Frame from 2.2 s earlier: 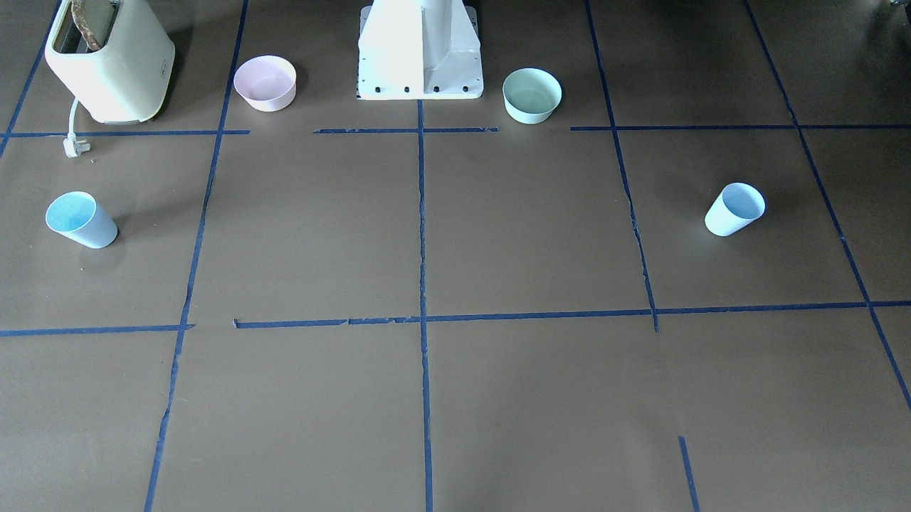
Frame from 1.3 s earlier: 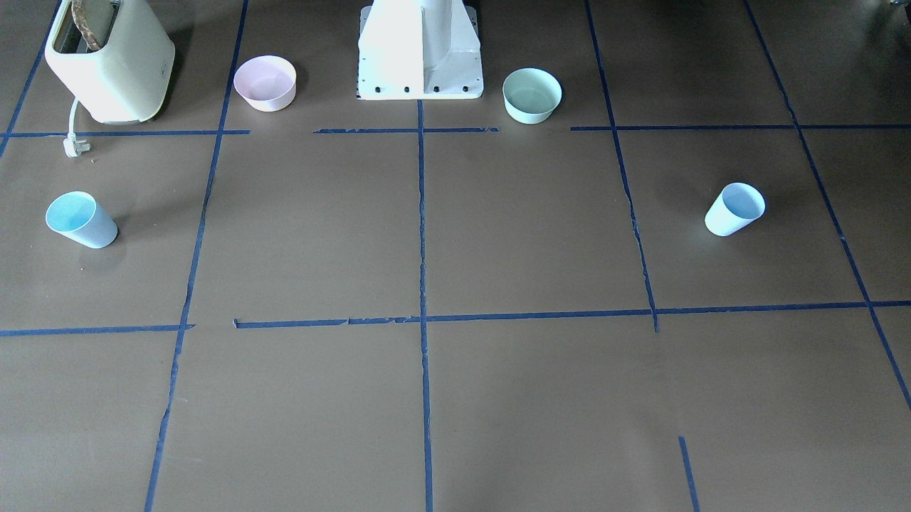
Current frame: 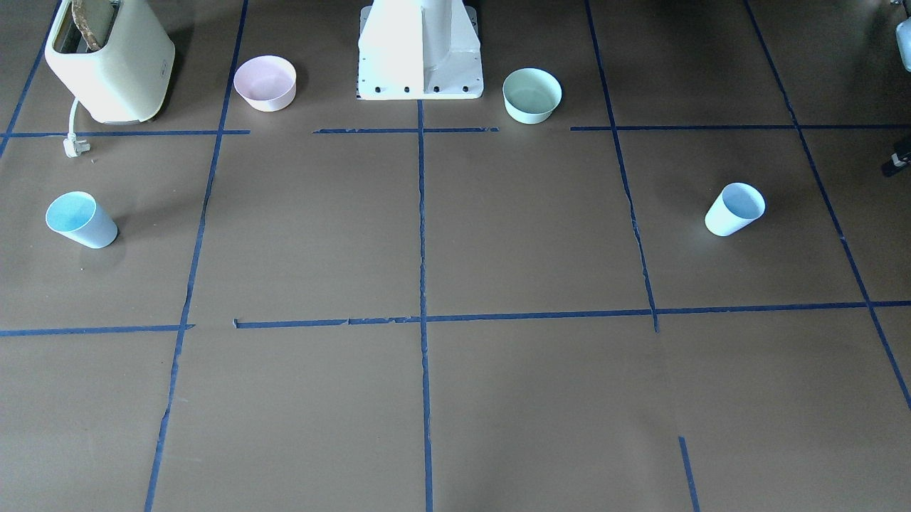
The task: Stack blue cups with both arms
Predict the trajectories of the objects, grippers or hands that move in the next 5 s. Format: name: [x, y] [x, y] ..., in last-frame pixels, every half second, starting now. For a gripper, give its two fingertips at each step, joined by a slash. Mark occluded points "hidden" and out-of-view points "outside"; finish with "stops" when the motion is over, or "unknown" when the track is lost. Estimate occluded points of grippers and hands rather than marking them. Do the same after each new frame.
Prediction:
pale blue cup: [735, 209] [735, 209] [735, 209] [735, 209] [657, 209] [573, 209] [517, 208] [464, 206] [417, 205] stops
robot's left gripper: outside/[886, 173] [836, 192]/[794, 192] [785, 197]/[743, 200] [757, 200]/[726, 201] [723, 212]/[721, 212] [590, 213]/[588, 213] [453, 202]/[451, 202] [437, 205]/[435, 205] [435, 204]/[431, 204] [448, 209]/[410, 211] [482, 216]/[434, 218]
robot's right gripper: outside outside outside outside outside outside outside outside outside outside [23, 221]/outside

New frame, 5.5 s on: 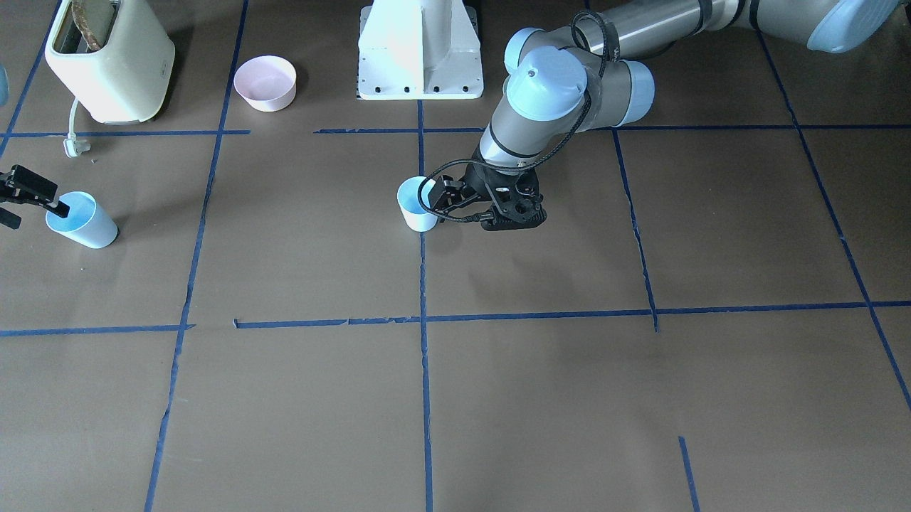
light blue cup: [81, 219] [81, 219] [157, 210] [245, 200] [328, 190] [359, 186] [391, 182] [415, 179] [417, 181] [418, 193] [419, 199]
robot's left gripper: [487, 216]/[439, 219] [491, 217]/[443, 221] [495, 218]/[447, 221] [519, 219]/[472, 221] [551, 223]/[504, 225] [559, 224]/[512, 226] [559, 224]/[512, 226] [559, 225]/[512, 226] [559, 225]/[513, 227] [560, 225]/[514, 227] [628, 235]/[580, 231]
robot's right gripper: [60, 218]/[14, 228] [82, 224]/[42, 232] [87, 231]/[75, 234] [165, 227]/[163, 227] [323, 209]/[322, 209] [378, 201]/[376, 201] [388, 198]/[386, 197] [399, 196]/[397, 196] [401, 196]/[397, 196] [418, 192]/[378, 192] [290, 202]/[234, 201]

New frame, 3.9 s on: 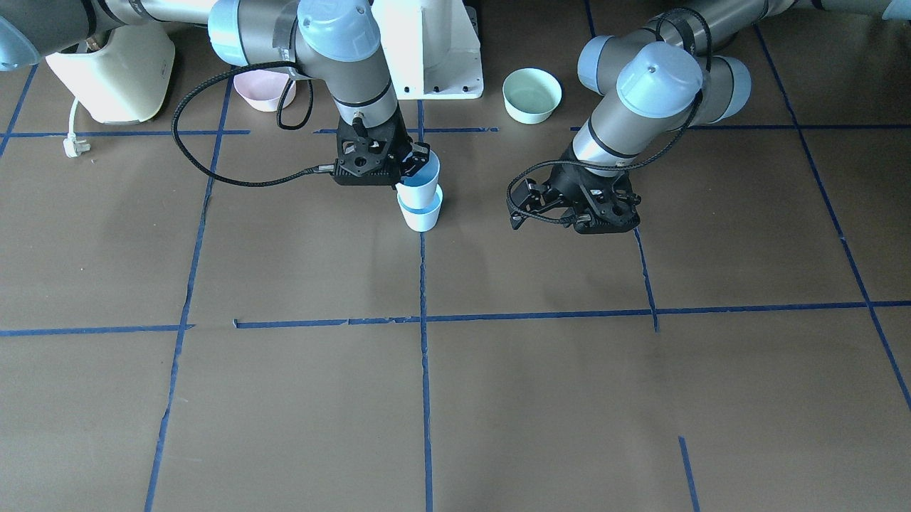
light blue cup: [417, 179] [418, 191] [419, 199] stops
robot's left gripper: [559, 225]/[513, 226] [560, 225]/[513, 227] [609, 233]/[561, 231] [806, 241]/[755, 229] outside outside outside outside outside outside outside
robot's right gripper: [400, 196]/[398, 196] [417, 193]/[382, 193] [318, 198]/[262, 197] [96, 219]/[32, 226] outside outside outside outside stops

